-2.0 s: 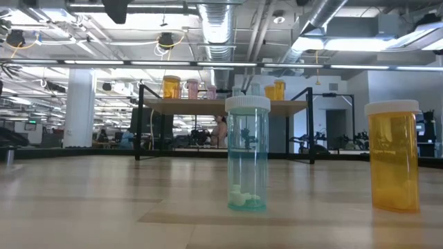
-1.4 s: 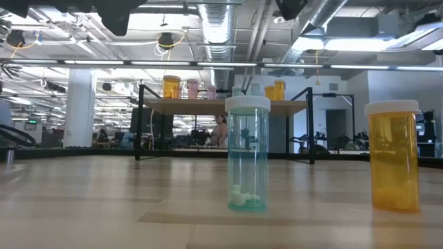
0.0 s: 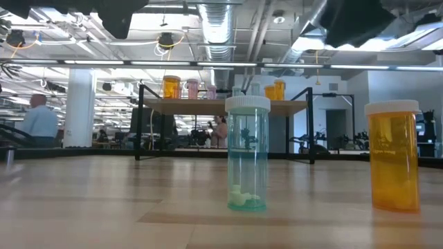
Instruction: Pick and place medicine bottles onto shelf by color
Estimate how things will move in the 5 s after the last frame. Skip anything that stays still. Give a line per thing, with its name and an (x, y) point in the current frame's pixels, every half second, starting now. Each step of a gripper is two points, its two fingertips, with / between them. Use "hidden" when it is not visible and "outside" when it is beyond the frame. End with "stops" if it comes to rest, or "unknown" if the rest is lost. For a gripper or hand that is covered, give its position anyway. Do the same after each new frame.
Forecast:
orange medicine bottle: (393, 156) (393, 156) (393, 156) (393, 156) (393, 156) (381, 144) (325, 84) (250, 40) (221, 46) (213, 72) (219, 89)
robot's left gripper: outside (146, 0)/outside (146, 1)/outside outside outside (151, 0)/outside (151, 2)/outside (151, 3)/outside (152, 3)/outside (151, 6)/outside (151, 7)/outside
robot's right gripper: outside/(329, 45) (414, 33)/(358, 80) (411, 74)/(359, 110) (411, 65)/(357, 107) (423, 130)/(367, 150) (399, 130)/(368, 143) (337, 64)/(318, 81) (244, 9)/(242, 19) (219, 44)/(222, 49) (211, 74)/(215, 77) (216, 85)/(220, 88)

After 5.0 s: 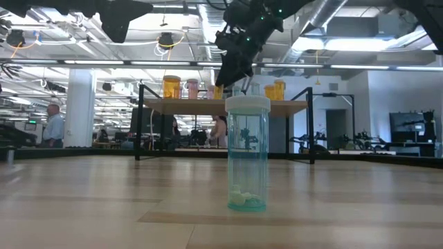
robot's left gripper: (151, 7)/outside (151, 7)/outside (151, 8)/outside (150, 9)/outside (150, 8)/outside (150, 8)/outside (150, 8)/outside (151, 10)/outside (150, 9)/outside (150, 8)/outside outside
robot's right gripper: (216, 85)/(220, 88) (215, 84)/(221, 89) (226, 61)/(233, 68) (238, 5)/(238, 23) outside/(246, 20) (268, 19)/(256, 39) outside/(263, 26) outside/(258, 18) (260, 30)/(235, 66) (261, 50)/(233, 86) (263, 57)/(236, 91)

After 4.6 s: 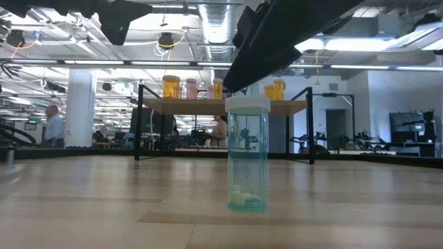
teal medicine bottle with pills: (248, 154) (248, 154) (248, 154) (248, 154) (248, 154) (247, 154) (249, 124) (232, 55) (230, 57) (232, 79) (238, 88)
robot's left gripper: (150, 8)/outside outside outside outside outside outside outside outside outside outside outside
robot's right gripper: (262, 52)/(234, 87) (261, 56)/(235, 90) (262, 65)/(239, 95) (264, 94)/(241, 117) (258, 94)/(242, 112) (257, 96)/(243, 111) (263, 86)/(250, 100) (240, 21)/(235, 33) (234, 45)/(236, 49) (231, 67)/(233, 71) (236, 80)/(239, 83)

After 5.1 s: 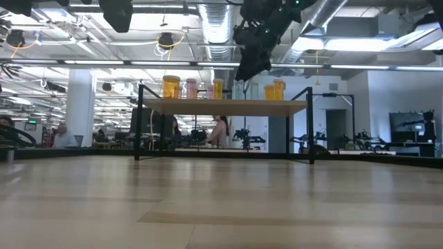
robot's left gripper: outside outside outside outside outside (95, 7)/(91, 3) (89, 36)/(89, 36) (81, 34)/(81, 34) (83, 36)/(83, 36) (84, 35)/(84, 35) (87, 38)/(87, 38)
robot's right gripper: (236, 80)/(240, 83) (235, 80)/(241, 85) (241, 46)/(247, 54) outside/(262, 10) (295, 3)/(290, 17) (315, 24)/(308, 33) (331, 56)/(331, 56) (336, 52)/(336, 52) (351, 56)/(351, 56) (354, 63)/(353, 63) (353, 78)/(352, 78)

